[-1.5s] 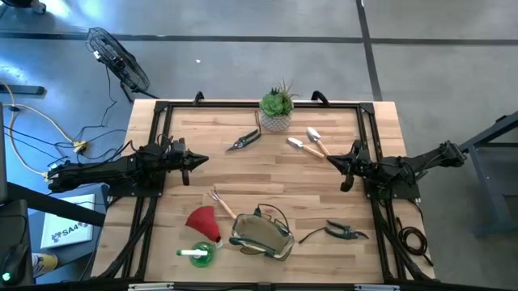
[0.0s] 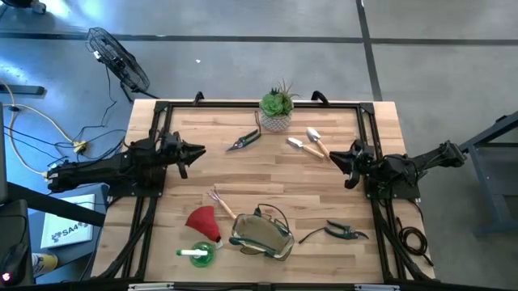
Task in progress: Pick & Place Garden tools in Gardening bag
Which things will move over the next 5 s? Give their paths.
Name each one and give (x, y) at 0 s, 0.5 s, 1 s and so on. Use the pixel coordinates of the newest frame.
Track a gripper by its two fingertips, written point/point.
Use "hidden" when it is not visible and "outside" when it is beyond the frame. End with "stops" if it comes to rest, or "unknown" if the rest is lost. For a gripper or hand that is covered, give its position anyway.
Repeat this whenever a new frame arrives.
green spray bottle: (200, 254) (200, 254) (200, 254) (200, 254) (200, 254) (200, 254) (200, 254) (200, 254) (202, 253) (211, 249) (233, 241)
robot's left gripper: (205, 148)/(206, 151) (194, 164)/(189, 175) (202, 179)/(196, 191) (189, 210)/(188, 223) (186, 232)/(188, 246) (188, 246)/(190, 260) (185, 241)/(188, 255) (187, 241)/(188, 255) (188, 244)/(189, 251) (183, 257)/(184, 259) (204, 239)/(203, 242)
robot's right gripper: (329, 155)/(329, 153) (325, 167)/(324, 159) (319, 172)/(318, 164) (316, 175)/(315, 167) (314, 179)/(313, 171) (315, 184)/(313, 176) (314, 186)/(312, 178) stops

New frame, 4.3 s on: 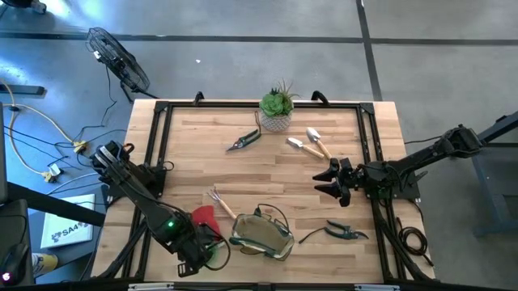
green spray bottle: (202, 253) (224, 244) (245, 235) (252, 236) (243, 232) (241, 231) stops
olive green gardening bag: (261, 236) (262, 236) (262, 236) (261, 238) (253, 234) stops
robot's left gripper: (190, 250)/(191, 253) (188, 246)/(188, 249) (227, 223)/(226, 227) (237, 232)/(236, 235) (226, 221)/(226, 224) (227, 217)/(227, 228) (233, 206)/(232, 218) (241, 166)/(241, 179) (239, 175)/(240, 188) (236, 179)/(236, 191) (234, 181)/(235, 194)
robot's right gripper: (314, 187)/(312, 179) (314, 188)/(312, 180) (316, 193)/(313, 185) (318, 198)/(315, 190) (318, 198)/(315, 190) (318, 199)/(315, 191) (322, 198)/(317, 188) (316, 169)/(319, 158) (316, 165)/(321, 158) (319, 155)/(326, 149) (324, 153)/(332, 149)

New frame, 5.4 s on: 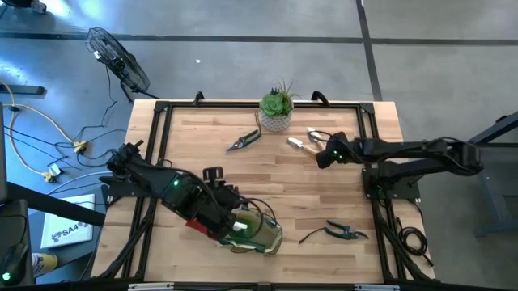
wide trowel with wooden handle: (318, 142) (320, 142) (321, 141) (322, 141) (314, 147) (302, 157) (299, 162) (297, 173) (301, 183) (297, 194) (294, 203)
robot's left gripper: (230, 193)/(231, 205) (232, 187)/(234, 200) (232, 186)/(233, 198) (223, 194)/(224, 205) (222, 193)/(223, 205) (197, 232)/(196, 245) (207, 248)/(206, 261) (221, 250)/(218, 262) (233, 254)/(228, 265) (224, 257)/(221, 269) (229, 253)/(226, 263)
robot's right gripper: (322, 154)/(331, 152) (324, 151)/(332, 149) (324, 152)/(330, 149) (327, 152)/(329, 151) (321, 157)/(322, 156) (312, 170)/(313, 168) (310, 175)/(310, 173) (308, 185)/(308, 183) (311, 194)/(311, 192) (311, 200)/(311, 198) (306, 210)/(306, 208)

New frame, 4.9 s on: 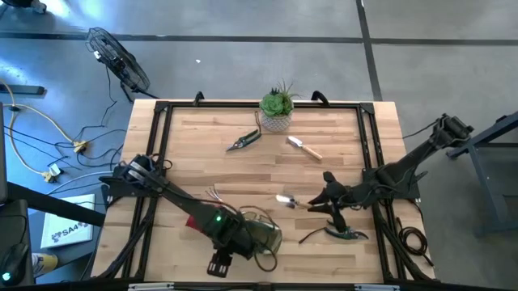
olive green gardening bag: (252, 232) (254, 225) (255, 217) (256, 212) (255, 210) (254, 207) stops
wide trowel with wooden handle: (295, 203) (292, 203) (291, 201) (294, 202) (300, 205) (306, 209) (308, 213) hidden (286, 215) (281, 212) (279, 210)
robot's left gripper: (228, 252)/(225, 263) (230, 236)/(227, 246) (234, 219)/(230, 229) (237, 183)/(234, 193) (236, 168)/(233, 179) (248, 148)/(248, 160) (243, 141)/(245, 153) (232, 128)/(235, 141) (218, 114)/(222, 128) (220, 125)/(223, 138) (208, 127)/(211, 139)
robot's right gripper: (307, 209)/(307, 206) (305, 207)/(305, 204) (305, 208)/(305, 206) (306, 208)/(306, 206) (311, 209)/(311, 207) (323, 217)/(323, 214) (320, 220)/(320, 217) (312, 222)/(312, 219) (302, 218)/(302, 216) stops

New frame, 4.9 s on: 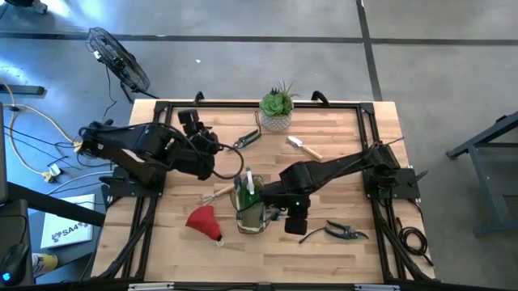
robot's left gripper: (211, 127)/(214, 139) (205, 129)/(209, 140) (205, 129)/(209, 141) (205, 129)/(209, 141) (205, 130)/(209, 141) (206, 133)/(209, 144) (206, 134)/(209, 146) (206, 134)/(209, 146) (206, 137)/(209, 149) (206, 137)/(209, 149) (204, 154)/(206, 166)
robot's right gripper: (298, 215)/(299, 213) (300, 218)/(300, 216) (300, 215)/(300, 212) (301, 218)/(302, 215) (303, 219)/(303, 216) (303, 219)/(303, 217) (306, 220)/(306, 217) (307, 223)/(308, 220) (311, 225)/(311, 222) (307, 217)/(307, 215) (305, 214)/(305, 212)

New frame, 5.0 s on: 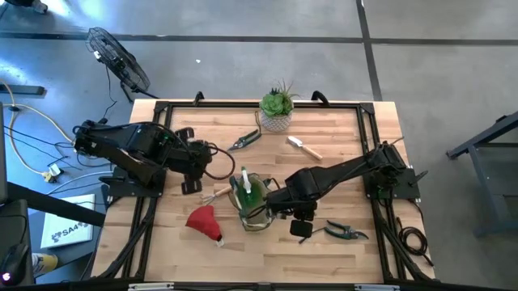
green spray bottle: (250, 192) (251, 192) (251, 192) (254, 193) (257, 194) (258, 193) (259, 193) (262, 195) stops
olive green gardening bag: (253, 202) (253, 202) (254, 202) (256, 204) (259, 206) (260, 205) (261, 205) stops
robot's left gripper: (204, 157)/(206, 168) (201, 176)/(205, 185) (224, 183)/(227, 192) (224, 176)/(228, 185) (238, 180)/(241, 188) (250, 170)/(252, 178) (250, 171)/(252, 179) (259, 177)/(261, 185) (260, 178)/(261, 187) (262, 176)/(264, 185) (264, 176)/(265, 185)

